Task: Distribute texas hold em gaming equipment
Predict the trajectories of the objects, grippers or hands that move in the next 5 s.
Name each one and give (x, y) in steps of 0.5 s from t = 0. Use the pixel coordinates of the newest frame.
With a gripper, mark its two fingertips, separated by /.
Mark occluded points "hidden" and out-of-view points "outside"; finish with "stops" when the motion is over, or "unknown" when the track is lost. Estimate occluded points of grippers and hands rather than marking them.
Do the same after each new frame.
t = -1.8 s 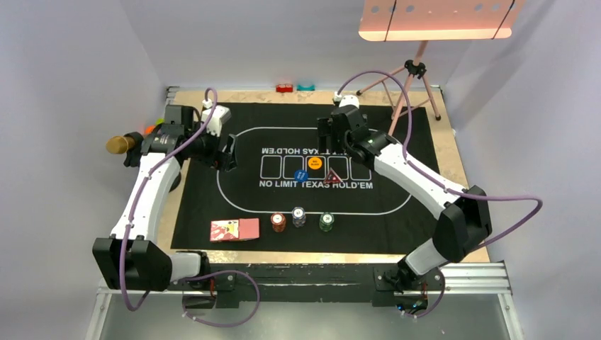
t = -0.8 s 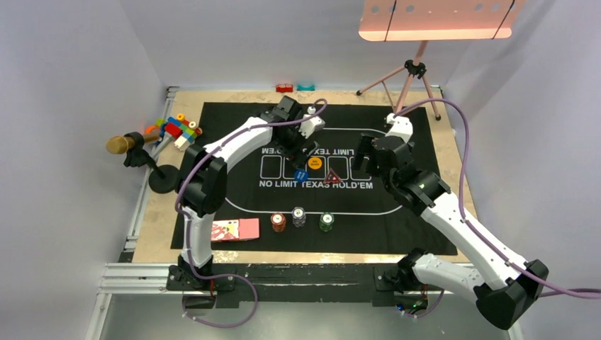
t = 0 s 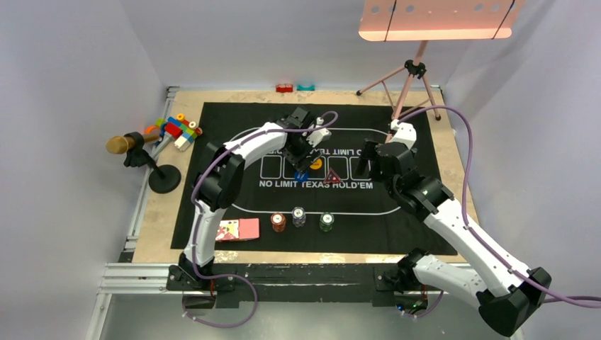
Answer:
blue round blind button: (300, 176) (300, 176) (291, 176) (282, 177) (275, 176) (274, 176) (274, 176) (274, 176) (266, 181) (248, 188) (234, 192)
left gripper: (309, 167)/(300, 174) (319, 176)/(309, 183) (307, 178)/(297, 183) (294, 179)/(285, 183) (277, 180)/(268, 182) (249, 157)/(240, 161) (238, 151)/(229, 155) (233, 147)/(224, 149) (231, 146)/(222, 148) stops
right gripper: (359, 173)/(372, 178) (358, 174)/(371, 179) (359, 174)/(372, 180) (361, 174)/(374, 180) (360, 175)/(373, 180) (307, 165)/(320, 168) (269, 174)/(284, 176) (263, 176)/(278, 177) (259, 181)/(272, 181) (246, 190)/(260, 188) (255, 180)/(269, 179)

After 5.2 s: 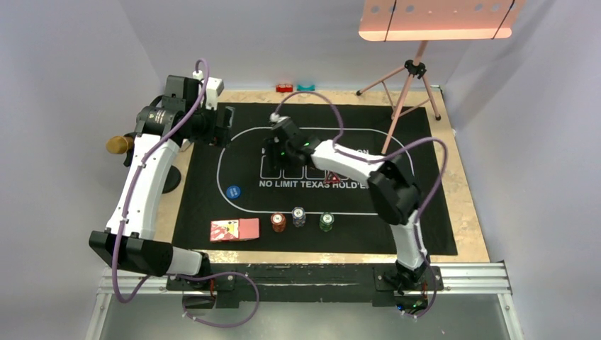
red triangular all-in marker: (332, 178) (332, 178) (332, 178) (332, 178) (332, 178) (332, 178) (332, 178) hidden (348, 185) stops
right gripper: (271, 167)/(285, 167) (300, 169)/(315, 170) (307, 167)/(321, 168) (303, 158)/(316, 159) (295, 148)/(309, 149) (301, 159)/(315, 160) (319, 176)/(332, 177) (333, 189)/(346, 188) (340, 188)/(354, 187) (340, 183)/(354, 183) (338, 178)/(352, 178)

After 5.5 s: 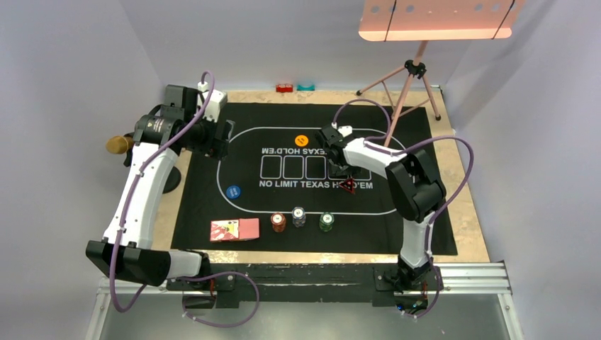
red triangular all-in marker: (348, 185) (353, 189) (361, 194) (367, 195) (367, 195) hidden hidden hidden hidden hidden hidden
left gripper: (225, 156)/(217, 159) (225, 156)/(217, 159) (225, 157)/(217, 159) (226, 160)/(217, 163) (232, 171)/(222, 174) (232, 173)/(222, 176) (227, 171)/(217, 175) (223, 169)/(214, 172) stops
right gripper: (336, 174)/(349, 174) (342, 185)/(356, 185) (348, 193)/(363, 193) (350, 194)/(367, 195) (326, 179)/(341, 184) (271, 205)/(286, 216) (267, 219)/(283, 229) stops

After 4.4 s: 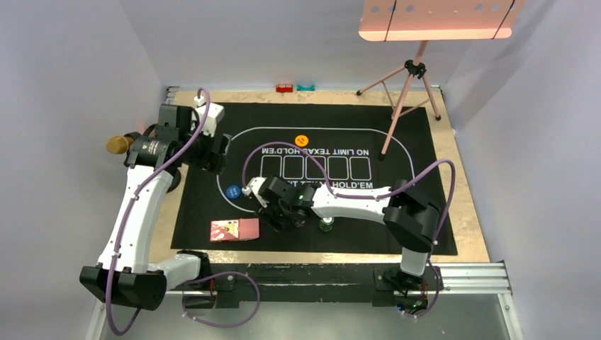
left gripper: (222, 170)/(212, 173) (222, 170)/(212, 173) (221, 171)/(211, 174) (221, 171)/(211, 174) (220, 167)/(210, 170) (217, 159)/(209, 162) stops
right gripper: (269, 222)/(284, 230) (270, 222)/(285, 229) (270, 221)/(284, 228) (270, 218)/(283, 225) (263, 206)/(276, 214) (246, 182)/(258, 191) (245, 183)/(257, 192) (246, 186)/(259, 195) (252, 192)/(265, 202) (258, 198)/(271, 208) (264, 213)/(278, 223)

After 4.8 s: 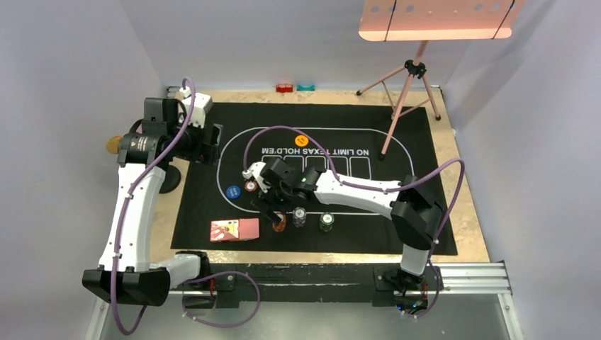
red poker chips: (279, 223) (279, 223) hidden hidden hidden hidden hidden hidden hidden hidden (315, 147)
right gripper: (263, 211)/(277, 222) (266, 217)/(280, 227) (269, 221)/(282, 230) (270, 220)/(283, 228) (270, 220)/(284, 227) (270, 215)/(283, 223) (270, 208)/(283, 216) (284, 184)/(297, 189) (299, 159)/(313, 162) (307, 146)/(321, 147) (306, 146)/(323, 147)

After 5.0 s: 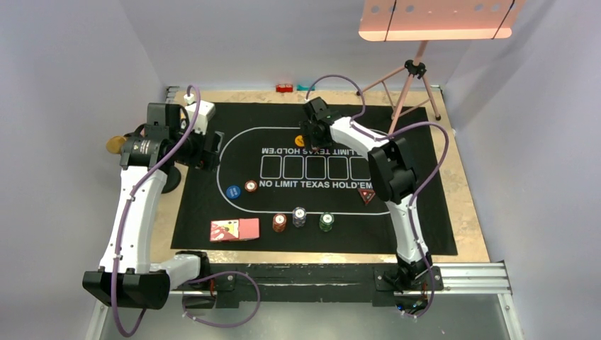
red poker chips: (279, 224) (279, 224) (279, 224) hidden hidden (279, 224) (279, 224) (279, 224) (302, 216) (327, 208) (351, 201)
right gripper: (306, 147)/(323, 147) (274, 185)/(288, 193) (266, 214)/(281, 224) (268, 222)/(282, 231) (269, 222)/(282, 231) (269, 222)/(282, 230) (269, 222)/(282, 230) (270, 220)/(284, 227) (294, 213)/(308, 219) (319, 207)/(333, 210) (343, 200)/(358, 201)

